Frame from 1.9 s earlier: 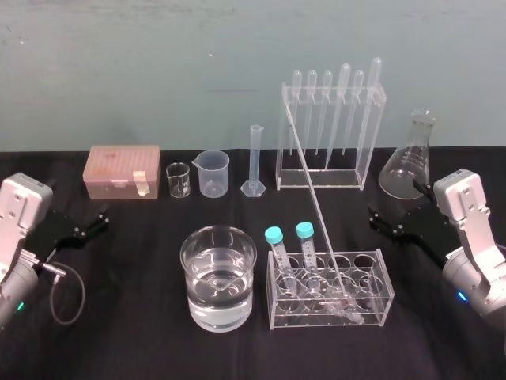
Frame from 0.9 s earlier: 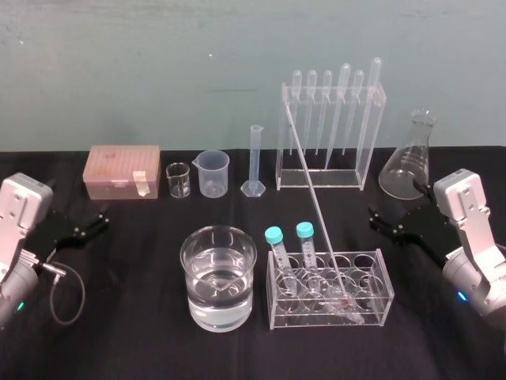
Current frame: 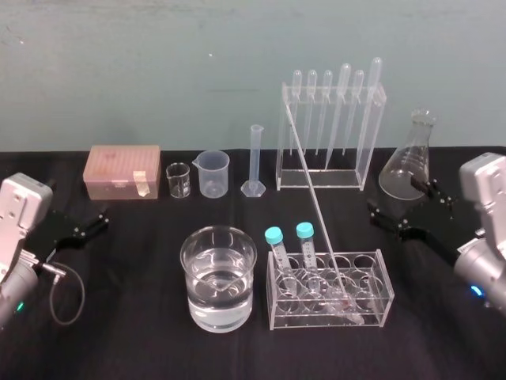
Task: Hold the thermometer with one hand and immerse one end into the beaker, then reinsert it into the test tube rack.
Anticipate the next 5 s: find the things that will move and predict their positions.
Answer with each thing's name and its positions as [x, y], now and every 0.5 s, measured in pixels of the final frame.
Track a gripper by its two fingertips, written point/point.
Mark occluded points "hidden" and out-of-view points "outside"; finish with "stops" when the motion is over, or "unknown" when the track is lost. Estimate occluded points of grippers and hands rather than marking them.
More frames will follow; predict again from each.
glass thermometer: [317, 203] [317, 203] [317, 203] [317, 203] [317, 203] [317, 203] [318, 203] [323, 188] [330, 145] [337, 97] [275, 87]
robot's right gripper: [362, 198]/[403, 177] [332, 167]/[364, 149] [271, 157]/[302, 136] [263, 156]/[295, 135] [266, 153]/[292, 136] [276, 148]/[286, 141] [282, 146]/[284, 144] [289, 132]/[291, 130] [320, 112]/[323, 110] [333, 47]/[336, 45] outside

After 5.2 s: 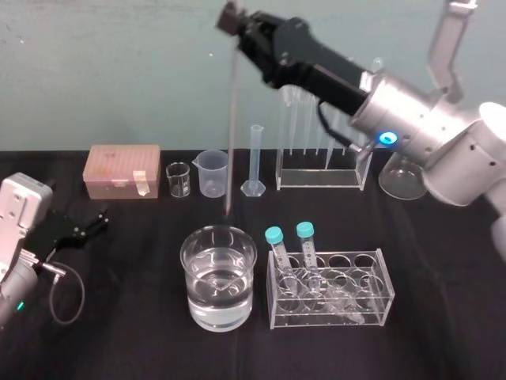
glass thermometer: [232, 93] [210, 173] [214, 207] [213, 207] [211, 207] [212, 209] stops
robot's right gripper: [211, 13]/[213, 11] [179, 120]/[180, 116] [181, 156]/[183, 153] [181, 156]/[182, 153] [179, 156]/[180, 153] [181, 157]/[182, 154] stops

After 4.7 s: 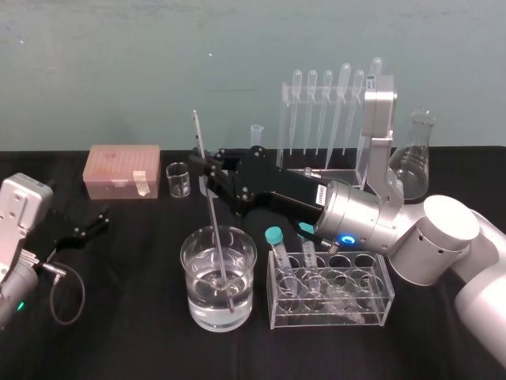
glass thermometer: [213, 211] [213, 211] [212, 213] [211, 214] [212, 213] [214, 212] [213, 212] [215, 203] [241, 95] [286, 117] [331, 139]
robot's right gripper: [181, 160]/[183, 157] [181, 161]/[183, 158] [180, 163]/[182, 160] [180, 163]/[182, 160] [181, 162]/[183, 159] [182, 161]/[184, 158] [182, 160]/[183, 157] [183, 149]/[185, 146] outside outside [332, 77]/[335, 75]

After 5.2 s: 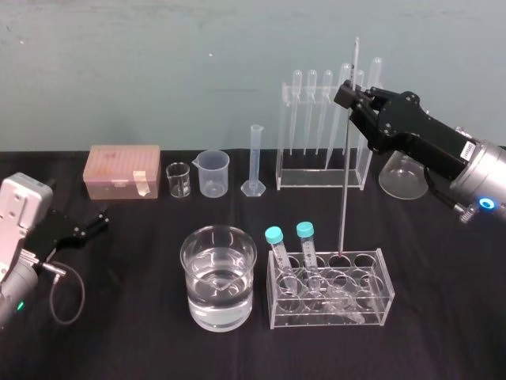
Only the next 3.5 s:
glass thermometer: [349, 147] [348, 161] [334, 191] [334, 202] [317, 206] stops
robot's right gripper: [331, 89]/[334, 87] [332, 104]/[334, 102] [314, 137]/[316, 134] [309, 149]/[311, 146] [306, 150]/[311, 144] [297, 155]/[315, 136] [349, 159]/[390, 138] [361, 204]/[402, 185]

